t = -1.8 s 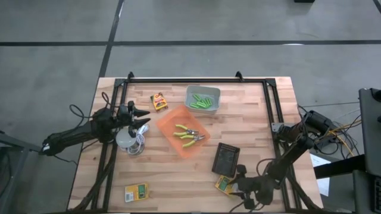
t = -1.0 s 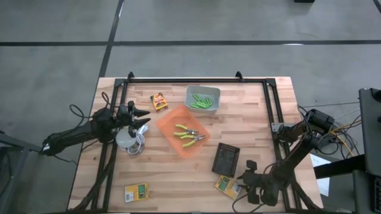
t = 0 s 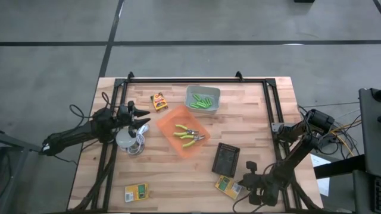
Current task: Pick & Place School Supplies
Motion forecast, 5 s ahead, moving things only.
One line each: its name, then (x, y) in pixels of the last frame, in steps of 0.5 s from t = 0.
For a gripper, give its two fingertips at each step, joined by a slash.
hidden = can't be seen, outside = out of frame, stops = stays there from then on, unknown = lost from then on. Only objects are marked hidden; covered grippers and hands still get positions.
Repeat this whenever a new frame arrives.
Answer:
yellow crayon box: (229, 187) (228, 188) (227, 190) (226, 190) (221, 193) (215, 198) stops
robot's right gripper: (238, 184)/(238, 184) (240, 185)/(240, 185) (238, 196)/(238, 196) (236, 185)/(236, 185) (228, 188)/(228, 188) (220, 192)/(220, 192) (218, 189)/(218, 189) (219, 195)/(219, 195) (221, 196)/(221, 196) (218, 190)/(218, 190) (219, 195)/(219, 195)

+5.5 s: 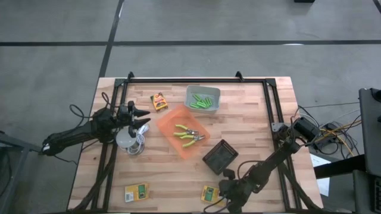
yellow crayon box: (214, 196) (210, 194) (206, 193) (203, 185) (205, 181) stops
black plastic basket: (220, 157) (220, 154) (220, 152) (222, 148) stops
robot's left gripper: (150, 113)/(150, 119) (150, 113)/(150, 119) (150, 114)/(150, 120) (150, 114)/(150, 120) (150, 114)/(150, 120) (150, 114)/(150, 120) (150, 114)/(150, 120) (150, 113)/(150, 119) (150, 113)/(150, 117) (146, 110)/(146, 113) (145, 105)/(143, 106)
robot's right gripper: (219, 195)/(219, 195) (213, 199)/(213, 199) (209, 188)/(209, 188) (207, 179)/(207, 179) (206, 175)/(206, 175) (214, 178)/(214, 178) (215, 181)/(215, 181) (215, 181)/(215, 181) (214, 180)/(214, 180) (213, 177)/(213, 177) (212, 173)/(212, 173)

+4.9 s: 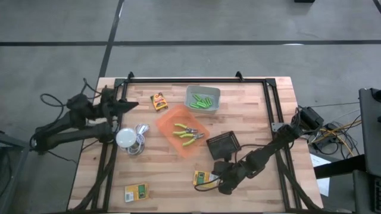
robot's left gripper: (142, 103)/(140, 104) (158, 130)/(158, 132) (164, 156)/(164, 158) (177, 175)/(179, 178) (184, 187)/(187, 190) stops
robot's right gripper: (212, 173)/(212, 173) (216, 175)/(216, 175) (217, 176)/(217, 176) (219, 180)/(219, 180) (217, 184)/(217, 184) (210, 189)/(210, 189) (204, 181)/(204, 181) (201, 174)/(201, 174) (207, 171)/(207, 171) (200, 170)/(200, 170) (201, 181)/(201, 181)

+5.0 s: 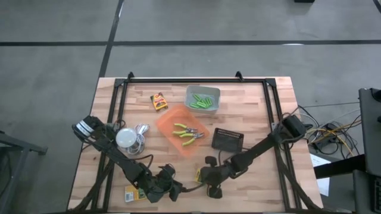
yellow crayon box: (208, 178) (207, 174) (207, 171) (207, 169) stops
robot's left gripper: (184, 187)/(187, 191) (184, 187)/(187, 191) (184, 185)/(188, 187) (190, 174)/(193, 173) (191, 173)/(195, 172) (196, 173)/(200, 172) stops
robot's right gripper: (201, 181)/(201, 181) (200, 173)/(200, 173) (200, 168)/(200, 168) (211, 162)/(211, 162) (212, 163)/(212, 163) (211, 163)/(211, 163) (210, 166)/(210, 166) (208, 165)/(208, 165) (211, 162)/(211, 162) stops

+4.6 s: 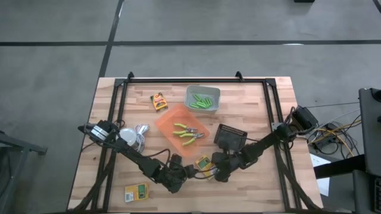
black plastic basket: (230, 138) (231, 137) (231, 137) (231, 135) (234, 122) (235, 118) stops
robot's right gripper: (212, 161)/(212, 161) (210, 159)/(210, 159) (227, 149)/(227, 149) (227, 151)/(227, 151) (231, 132)/(231, 132) (226, 140)/(226, 140) (216, 156)/(216, 156) (211, 164)/(211, 164) (211, 166)/(211, 166) (211, 163)/(211, 163) (213, 162)/(213, 162)

